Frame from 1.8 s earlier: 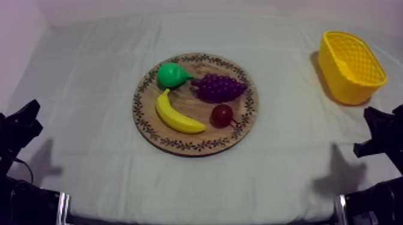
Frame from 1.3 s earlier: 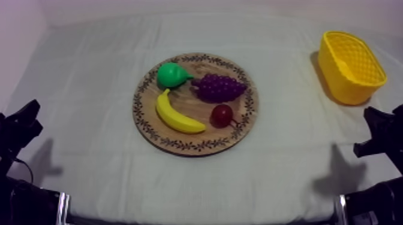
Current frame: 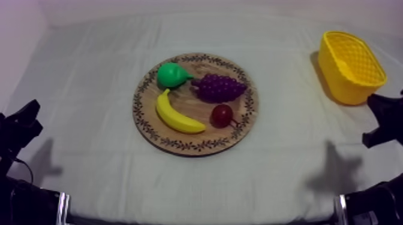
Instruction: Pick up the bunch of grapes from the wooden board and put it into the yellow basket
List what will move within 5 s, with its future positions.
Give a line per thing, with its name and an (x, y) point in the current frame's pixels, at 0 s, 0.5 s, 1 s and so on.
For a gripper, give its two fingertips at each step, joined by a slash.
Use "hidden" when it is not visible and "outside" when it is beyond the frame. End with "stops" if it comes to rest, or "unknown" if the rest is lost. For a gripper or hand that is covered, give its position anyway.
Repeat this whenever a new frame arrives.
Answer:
purple bunch of grapes: (219, 88) (219, 88) (219, 88) (219, 88) (219, 88) (219, 88) (219, 88) (219, 88) (219, 88) (219, 88) (220, 80)
robot's right gripper: (374, 105)/(375, 104) (368, 75)/(368, 75) (344, 49)/(344, 48) (301, 19)/(301, 18) (259, 26)/(260, 25) (238, 33)/(238, 32) (230, 56)/(232, 46) (223, 70)/(231, 38) (223, 86)/(230, 54) (223, 98)/(228, 69) (222, 98)/(226, 77)

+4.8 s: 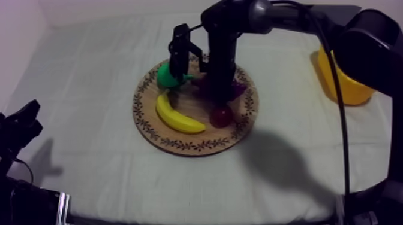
purple bunch of grapes: (219, 88) (221, 68) (253, 8) (324, 1) (361, 8) (363, 35) (355, 54) (351, 60) (347, 67) (346, 71) (346, 72)
robot's right gripper: (222, 100)/(227, 74) (223, 82)/(229, 62) (248, 21)/(262, 2) outside (356, 2)/(378, 1) (355, 35)/(376, 33) (349, 56)/(368, 53) (344, 57)/(365, 55) (345, 49)/(372, 47) (360, 33)/(386, 32) (367, 44)/(391, 43)

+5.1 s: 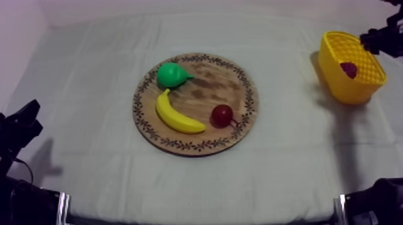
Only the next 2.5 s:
robot's right gripper: (368, 49)/(392, 48) (373, 80)/(395, 78) (372, 113)/(388, 111) (374, 118)/(375, 118) (374, 115)/(374, 115) unknown

